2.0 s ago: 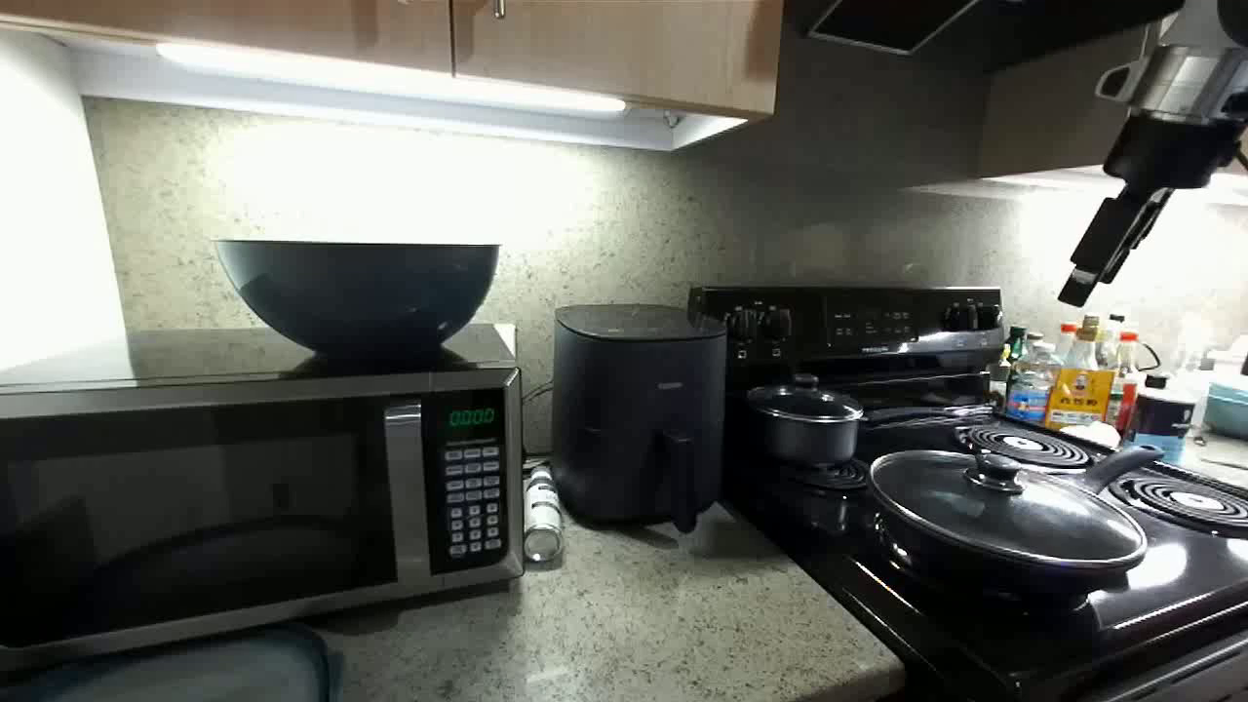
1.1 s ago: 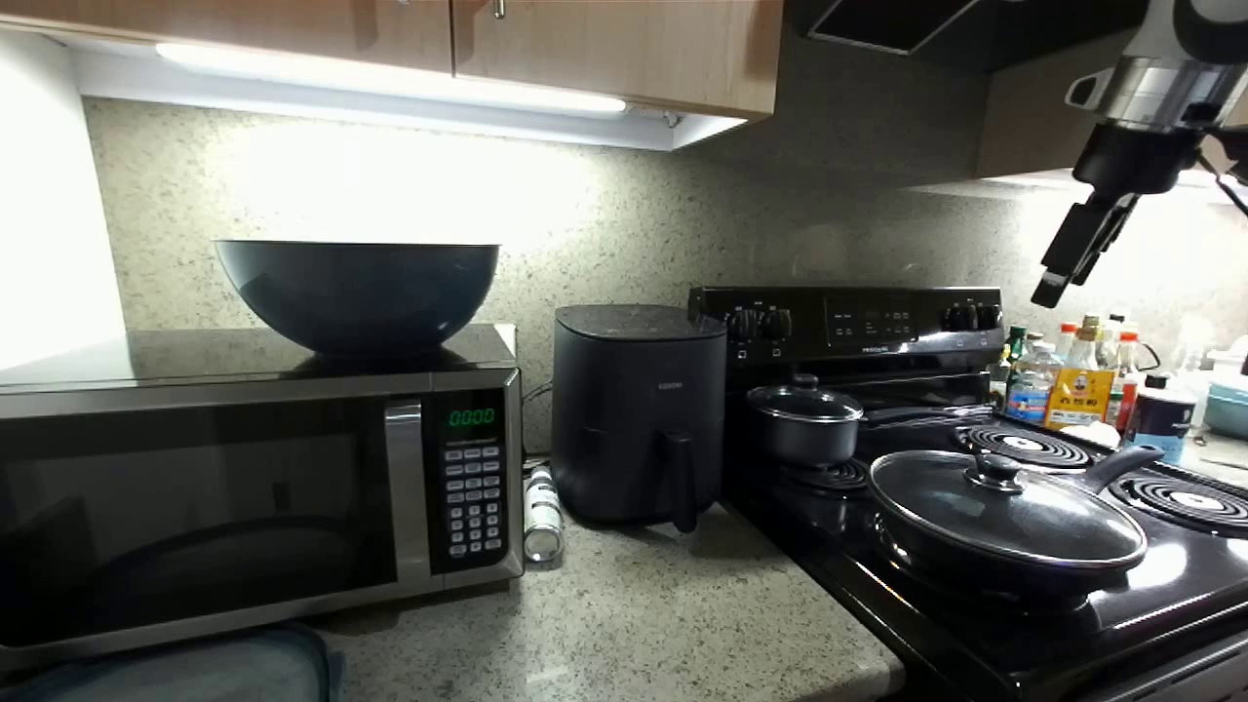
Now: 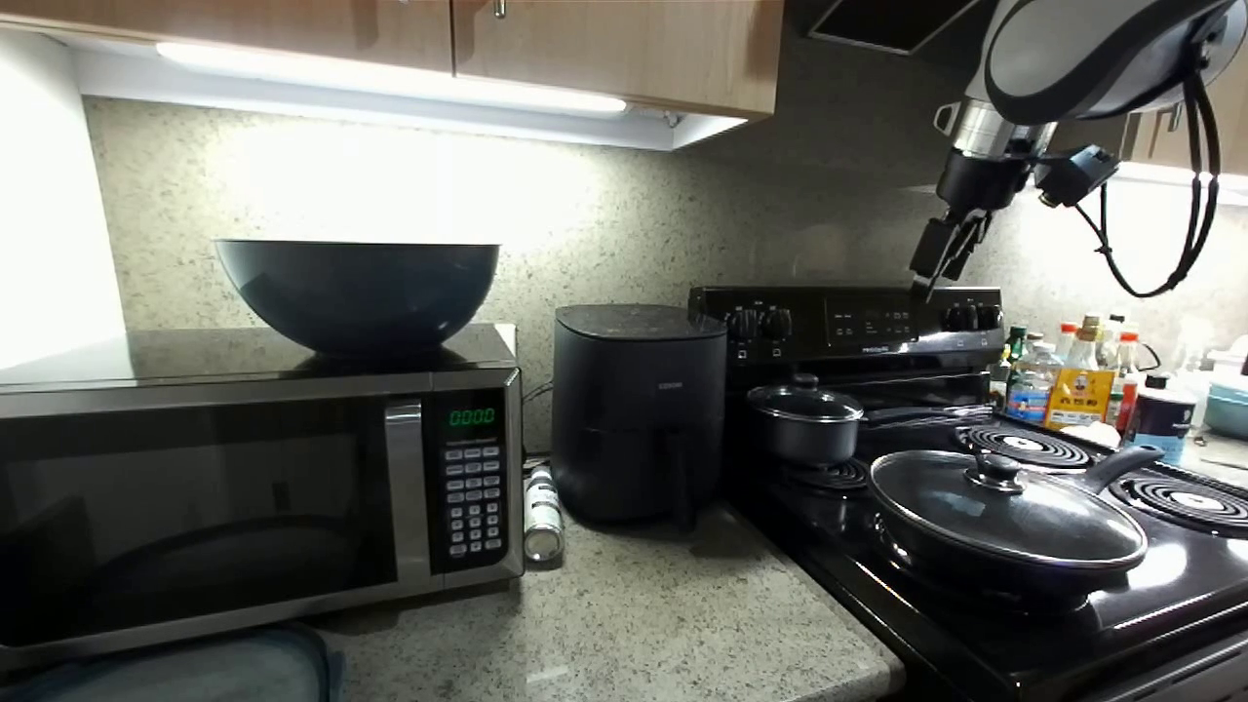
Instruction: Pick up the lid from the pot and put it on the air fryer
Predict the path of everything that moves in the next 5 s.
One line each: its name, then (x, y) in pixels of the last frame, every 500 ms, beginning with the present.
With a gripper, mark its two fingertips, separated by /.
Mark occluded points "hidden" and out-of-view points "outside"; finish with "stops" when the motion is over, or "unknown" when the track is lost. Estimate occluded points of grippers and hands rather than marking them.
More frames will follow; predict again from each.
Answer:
gripper: (949, 278)/(918, 299) (908, 290)/(876, 311) (858, 310)/(827, 330) (850, 316)/(820, 336) (836, 355)/(807, 375) (830, 367)/(800, 387) (830, 375)/(796, 393) (849, 388)/(805, 402) (845, 387)/(800, 400) (840, 384)/(793, 392) (834, 388)/(786, 391)

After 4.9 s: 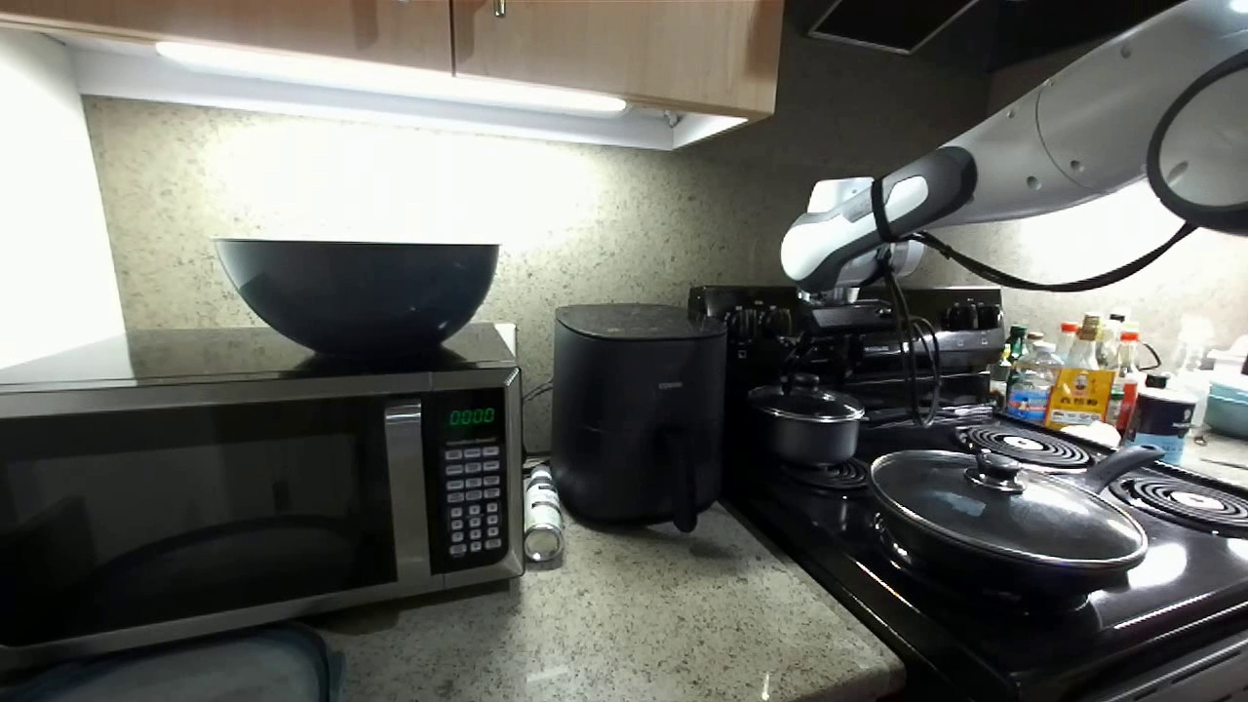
gripper: (837, 388)/(789, 392) (826, 379)/(780, 382) (823, 381)/(790, 383) (830, 378)/(782, 381) (824, 385)/(781, 388) (812, 382)/(787, 383) (812, 382)/(791, 383) (824, 380)/(783, 383) stops

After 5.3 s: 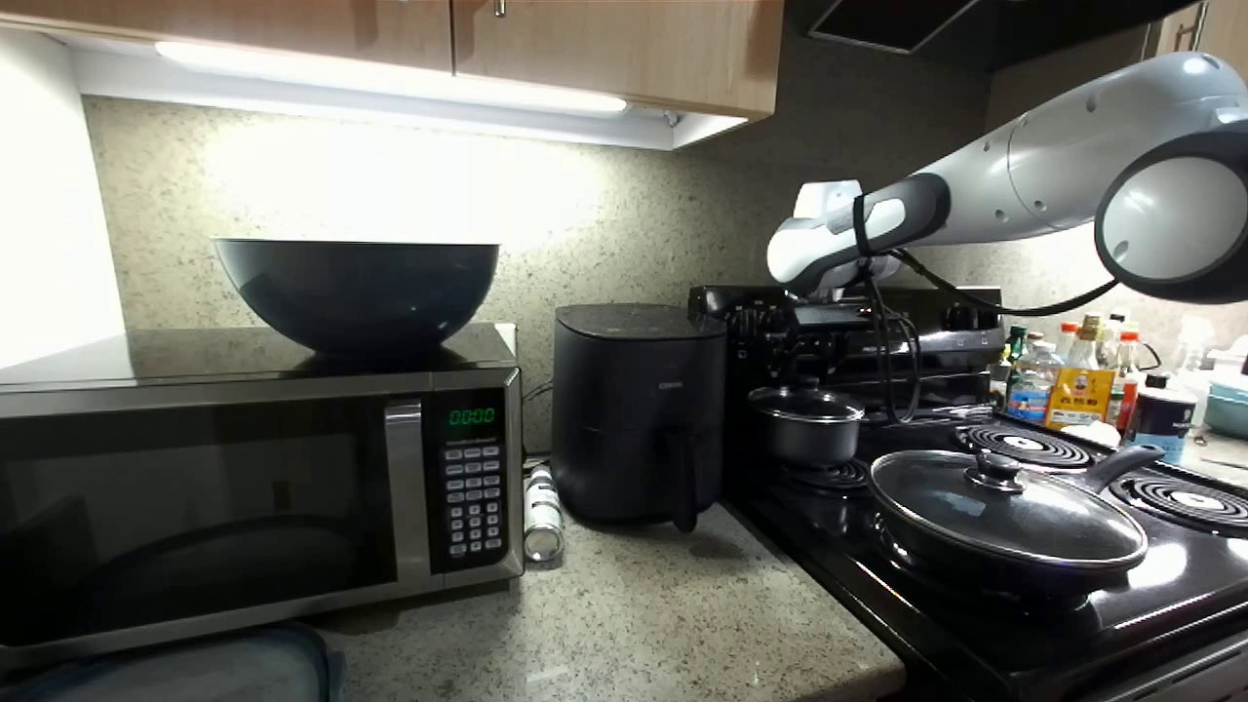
small glass lid with black knob: (805, 400) (805, 400) (805, 400) (805, 400) (805, 400) (805, 400) (805, 400) (804, 397) (804, 388) (810, 345) (808, 309)
gripper: (821, 383)/(779, 386) (814, 383)/(789, 384) (817, 383)/(789, 384) (836, 378)/(788, 381) (833, 382)/(798, 384) (829, 375)/(782, 378) (821, 382)/(786, 385) (817, 385)/(793, 387) (816, 374)/(792, 376) (820, 331)/(796, 333) (817, 293)/(792, 295)

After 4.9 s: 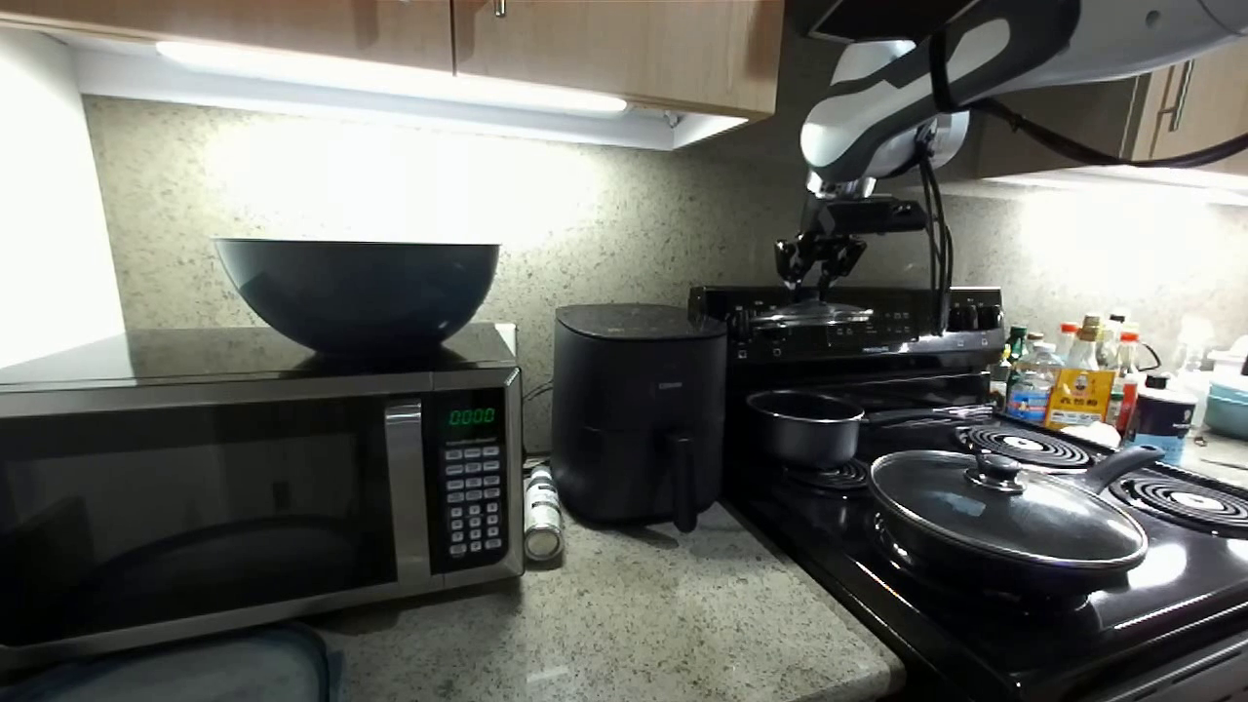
small glass lid with black knob: (811, 312) (787, 286) (755, 286) (725, 300) (696, 310) (684, 315) (681, 314) (673, 312) stops
gripper: (819, 298)/(794, 300) (797, 265)/(772, 270) (763, 260)/(739, 265) (732, 277)/(709, 282) (704, 289)/(682, 294) (691, 296)/(670, 299) (693, 292)/(673, 295) (685, 292)/(665, 294) (674, 292)/(654, 294) (687, 291)/(652, 298) (688, 291)/(652, 298)

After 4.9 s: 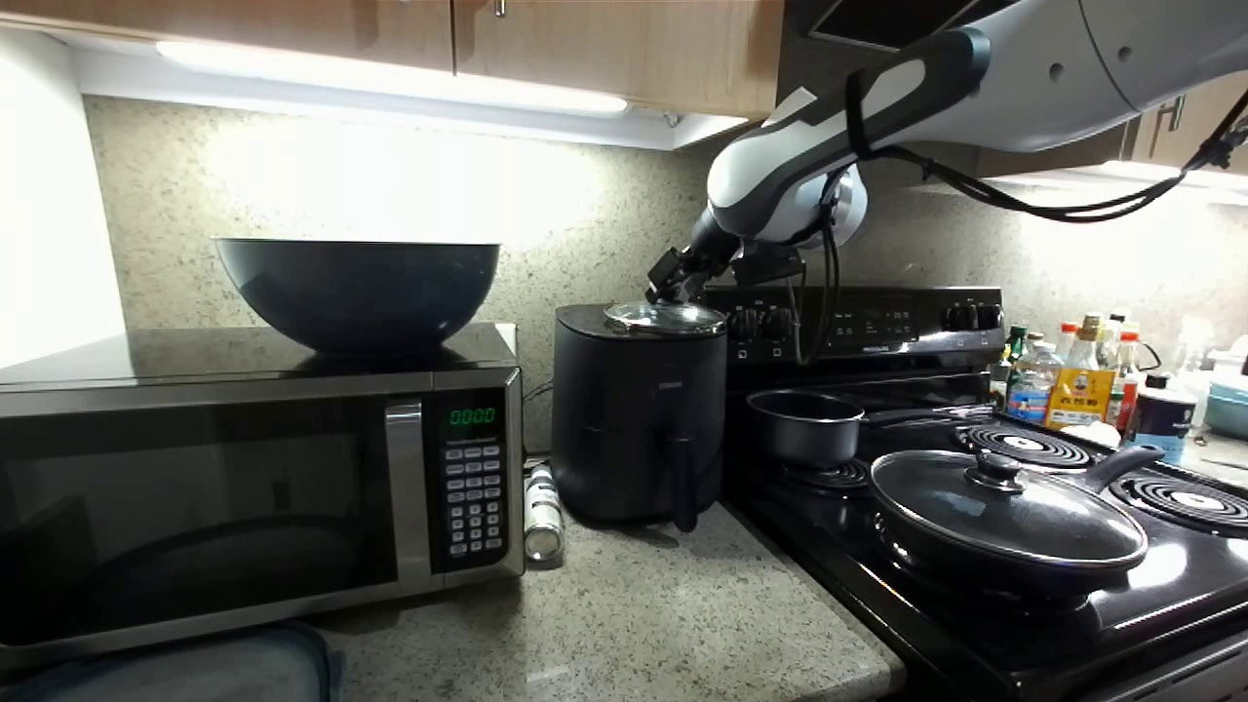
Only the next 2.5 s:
gripper: (688, 291)/(652, 298) (688, 291)/(652, 298) (689, 284)/(652, 292) (686, 270)/(649, 277) (703, 259)/(665, 269) (792, 274)/(752, 292)

